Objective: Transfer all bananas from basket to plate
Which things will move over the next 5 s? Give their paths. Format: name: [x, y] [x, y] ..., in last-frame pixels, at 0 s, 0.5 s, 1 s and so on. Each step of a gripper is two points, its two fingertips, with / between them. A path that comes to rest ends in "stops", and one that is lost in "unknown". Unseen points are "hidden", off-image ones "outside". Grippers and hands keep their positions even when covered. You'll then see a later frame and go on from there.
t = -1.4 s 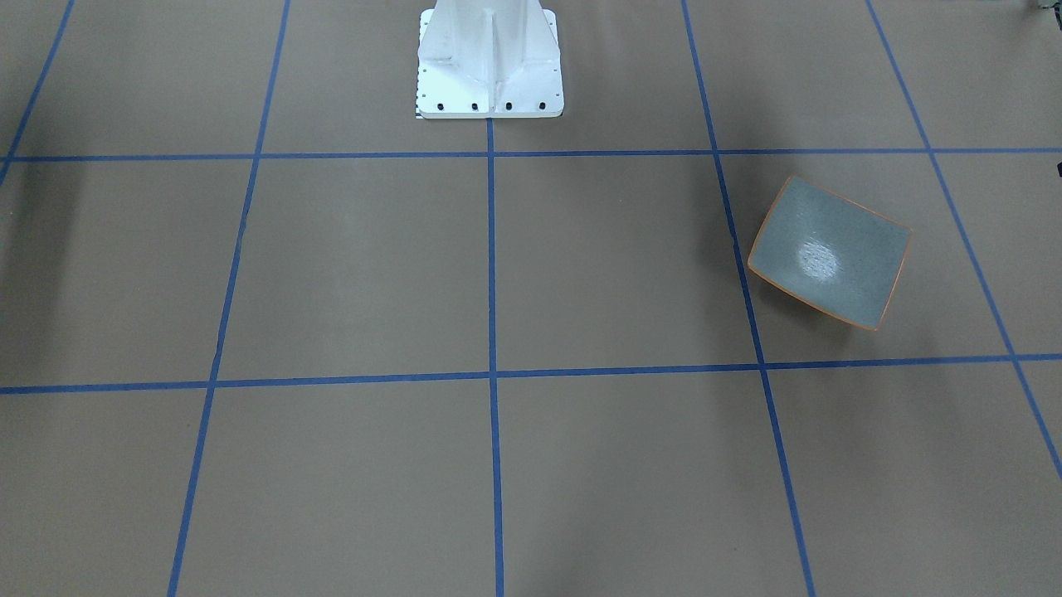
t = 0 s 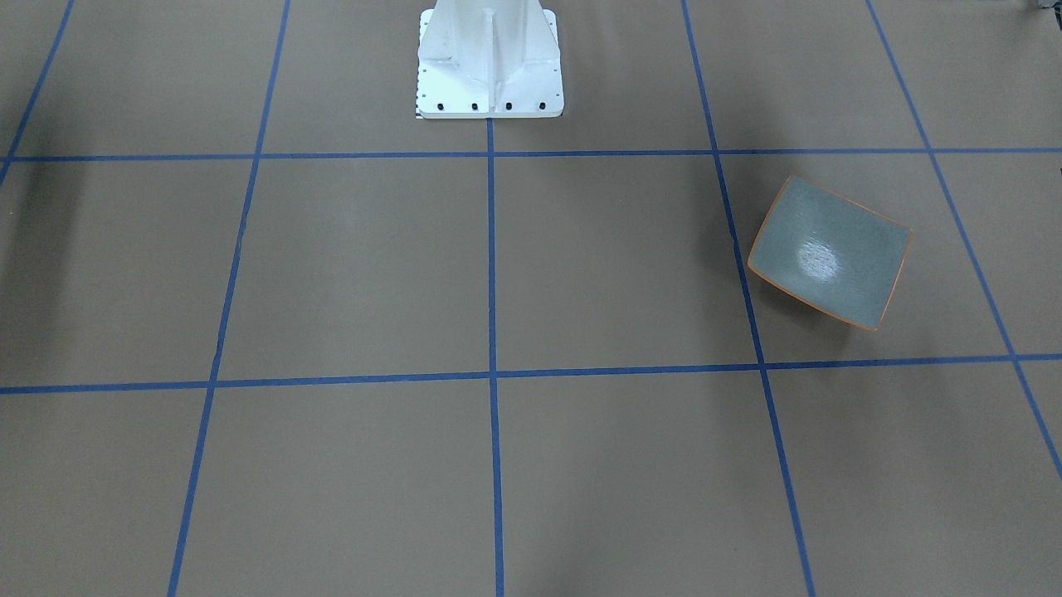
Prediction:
robot's left gripper: outside outside outside outside outside/[1060, 171] outside/[1060, 171] outside/[1060, 170] outside/[1059, 167] outside/[1059, 166] outside outside

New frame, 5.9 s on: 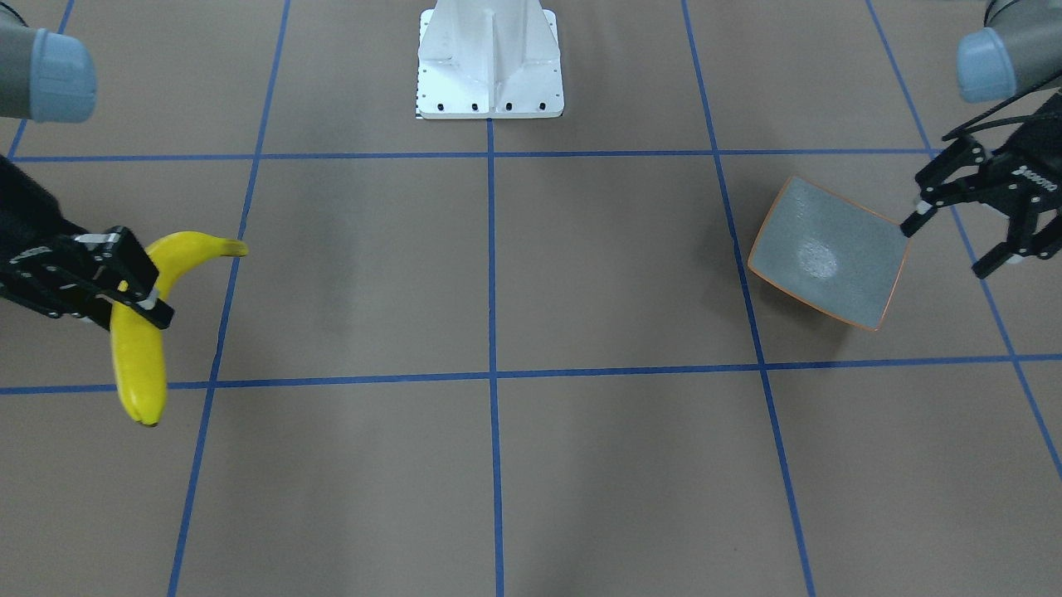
slender yellow banana: [146, 318] [326, 285] [431, 250] [472, 224] [499, 199] [526, 174] [532, 167] [533, 163] [534, 159] [557, 161] [652, 182]
robot's left gripper: [970, 273]/[902, 235] [750, 244]/[691, 199] [619, 180]/[565, 121] [590, 164]/[541, 101] [573, 150]/[529, 87] [548, 132]/[522, 94] [539, 123]/[517, 90] [544, 126]/[508, 70] [528, 114]/[508, 82] [528, 113]/[509, 83] [577, 134]/[558, 108]
robot's right gripper: [172, 322]/[136, 331] [348, 294]/[314, 297] [457, 252]/[422, 259] [514, 207]/[478, 218] [540, 172]/[505, 187] [549, 157]/[515, 173] [551, 155]/[516, 171] [551, 151]/[517, 168] [554, 140]/[519, 159] [560, 132]/[507, 162] [518, 144]/[447, 183]

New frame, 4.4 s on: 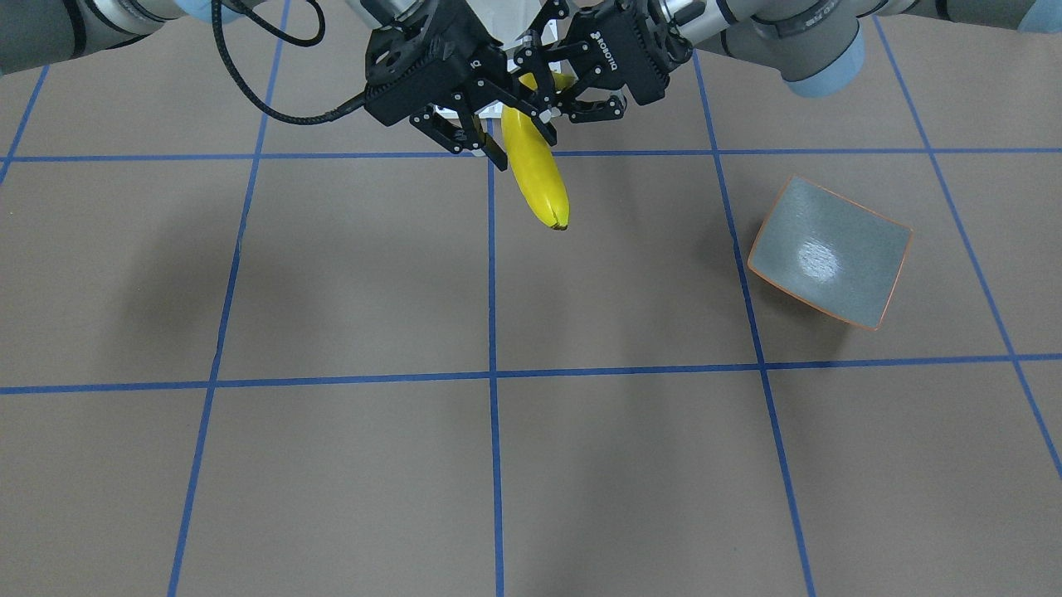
slender yellow banana: [534, 156] [628, 177] [722, 198] [799, 219] [829, 236] [859, 254] [855, 257] [843, 257] [831, 257] stops
robot's left gripper: [527, 113]/[508, 83] [550, 126]/[532, 98] [687, 166]/[668, 146] [786, 196]/[767, 181] [816, 211]/[797, 198] [848, 229]/[828, 215] [872, 242]/[844, 223] [932, 254]/[881, 222] [954, 258]/[901, 224] stops
robot's right gripper: [554, 142]/[514, 163] [546, 120]/[474, 164] [407, 225]/[338, 252] [272, 270]/[200, 295] [148, 280]/[71, 310] [77, 291]/outside [49, 289]/outside outside outside outside outside

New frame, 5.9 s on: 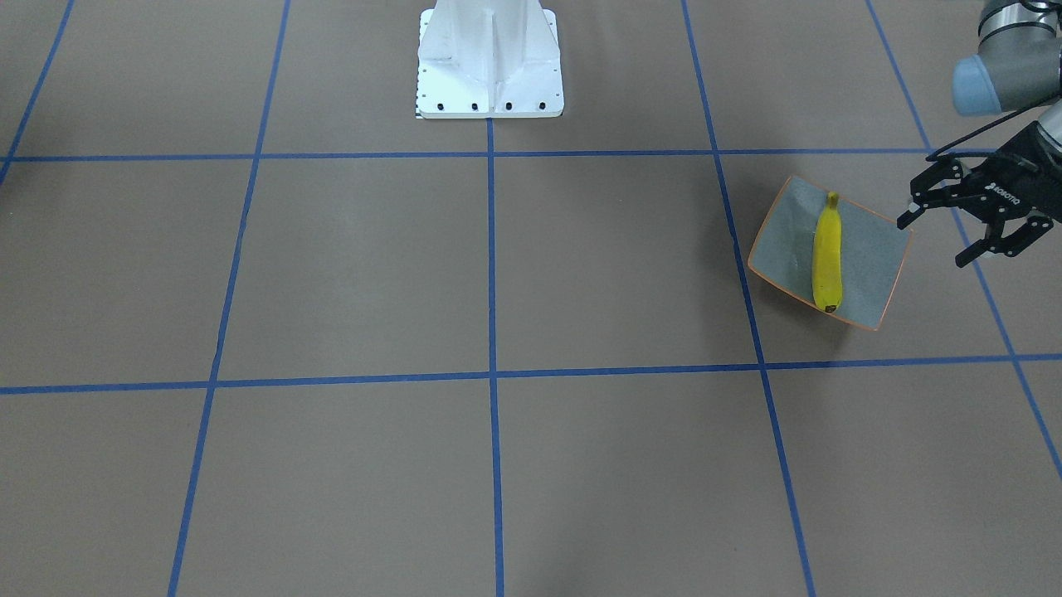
thick curved yellow banana: hidden hidden hidden hidden hidden hidden hidden hidden [51, 326] [241, 315] [356, 267]
robot's left gripper: [954, 263]/[900, 228] [954, 263]/[900, 228] [955, 263]/[900, 228] [956, 262]/[901, 227] [957, 261]/[902, 226] [957, 260]/[902, 225] [949, 264]/[895, 229] [906, 278]/[852, 242] [859, 274]/[807, 236] [806, 252]/[754, 212] [711, 216]/[660, 170]
robot's right gripper: outside outside outside outside outside outside outside outside [49, 342]/[15, 345] [242, 326]/[213, 327] [389, 286]/[360, 288]

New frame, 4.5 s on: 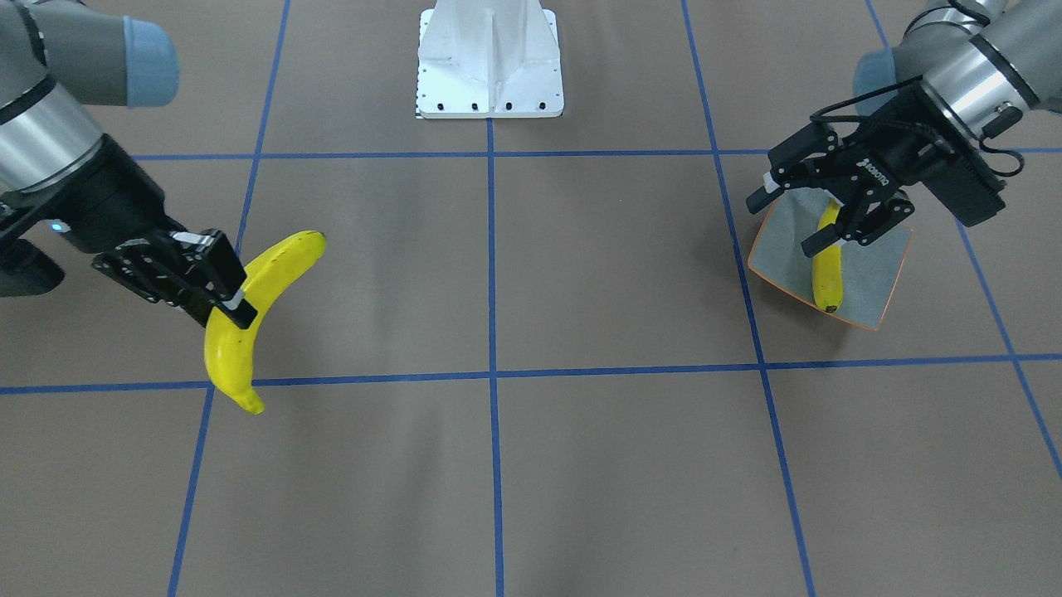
thick curved yellow banana: [246, 315] [359, 266] [472, 217] [511, 188] [533, 165] [548, 147] [550, 141] [605, 157] [681, 183] [758, 208] [827, 236]
robot's left gripper: [803, 252]/[752, 211] [709, 215]/[658, 168] [655, 182]/[604, 128] [629, 157]/[579, 99] [586, 121]/[539, 59] [574, 110]/[530, 47] [556, 95]/[531, 58] [556, 92]/[539, 67] [613, 128]/[597, 109] [740, 172]/[724, 156] [830, 196]/[812, 183]
robot's right gripper: [246, 325]/[217, 326] [393, 285]/[363, 287] [491, 217]/[460, 225] [541, 156]/[511, 170] [557, 139]/[526, 155] [562, 131]/[531, 148] [562, 128]/[532, 145] [571, 113]/[525, 144] [501, 164]/[433, 201] [355, 272]/[281, 289] [228, 313]/[145, 328]

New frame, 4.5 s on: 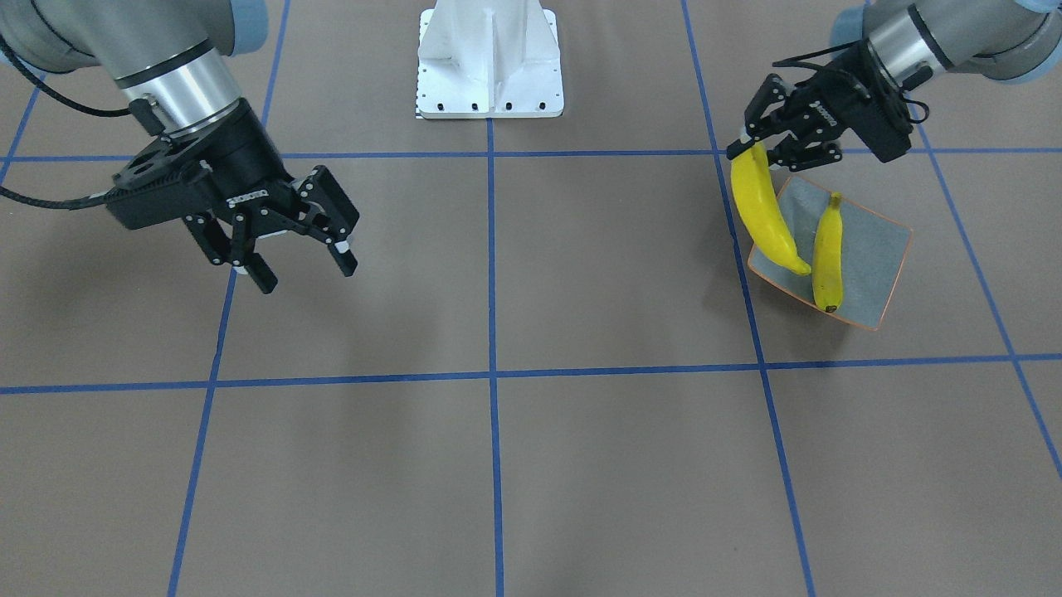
thick curved yellow banana: [760, 209] [829, 237] [898, 265] [918, 274] [900, 272] [850, 262] stops
robot's left gripper: [743, 172]/[727, 157] [832, 197]/[814, 184] [891, 237]/[871, 225] [917, 250]/[896, 240] [902, 245]/[882, 234] [890, 242]/[854, 220] [888, 236]/[839, 203] stops
robot's right gripper: [351, 274]/[277, 290] [224, 314]/[141, 329] [111, 327]/[22, 351] [52, 331]/outside [36, 328]/outside [34, 327]/outside [31, 327]/outside outside outside outside outside

